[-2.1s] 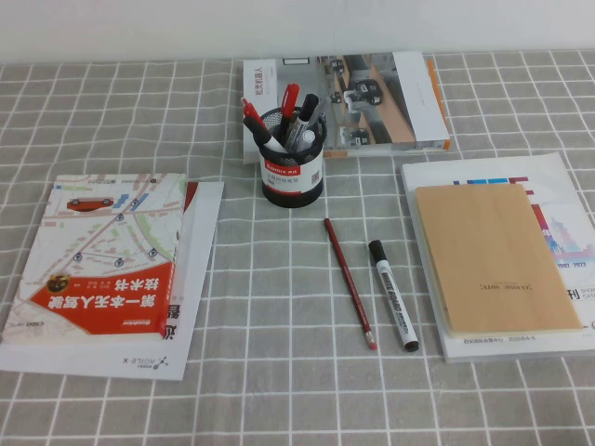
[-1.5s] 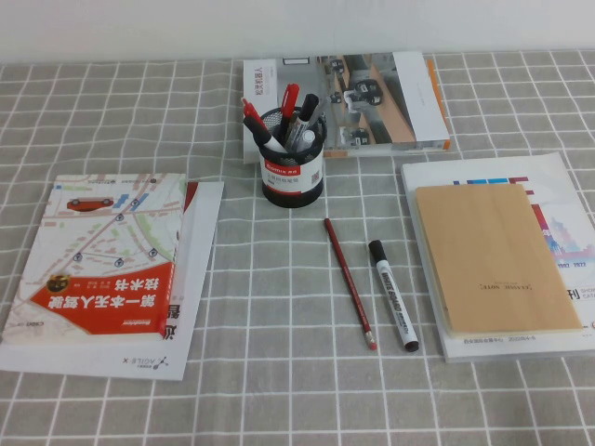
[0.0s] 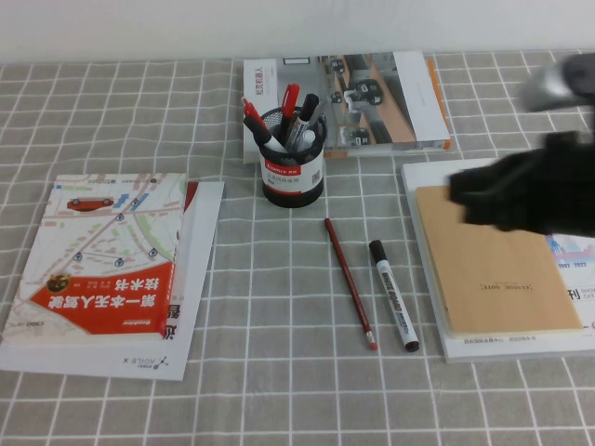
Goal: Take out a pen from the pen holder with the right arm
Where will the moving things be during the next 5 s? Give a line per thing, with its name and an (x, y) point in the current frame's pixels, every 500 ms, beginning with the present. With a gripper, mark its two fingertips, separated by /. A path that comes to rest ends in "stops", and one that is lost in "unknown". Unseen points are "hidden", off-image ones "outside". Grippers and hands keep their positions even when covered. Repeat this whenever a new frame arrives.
white marker pen: (298, 164) hidden hidden hidden hidden hidden hidden hidden hidden (287, 108) (318, 171)
black robot gripper: (463, 216)/(449, 184) (399, 207)/(406, 169) (335, 198)/(364, 154) (271, 189)/(321, 139) (271, 188)/(321, 140) (270, 188)/(322, 140) (276, 182)/(316, 145) (284, 174)/(308, 151) (282, 161)/(299, 145) (276, 116)/(294, 100) (306, 145)/(324, 133)

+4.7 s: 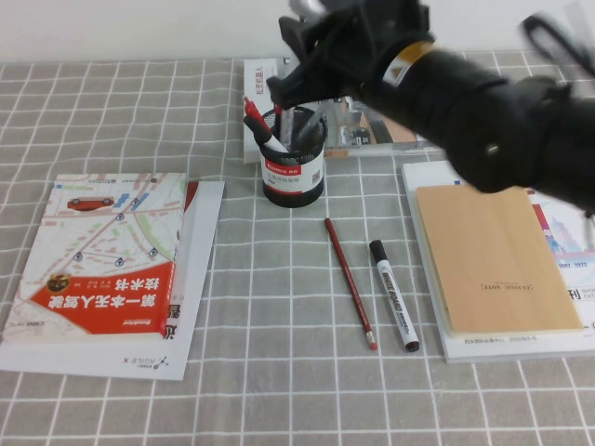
white marker pen: (287, 108) (338, 214) (339, 241) (340, 268) (341, 295) (341, 293) (338, 292) stops
black robot gripper: (276, 93)/(294, 76) (325, 180)/(344, 171) (321, 203)/(341, 194) (317, 226)/(338, 217) (313, 249)/(335, 241) (311, 249)/(337, 240) (303, 230)/(330, 227) (317, 229)/(343, 229) (416, 295)/(430, 289) (516, 362)/(517, 350) outside

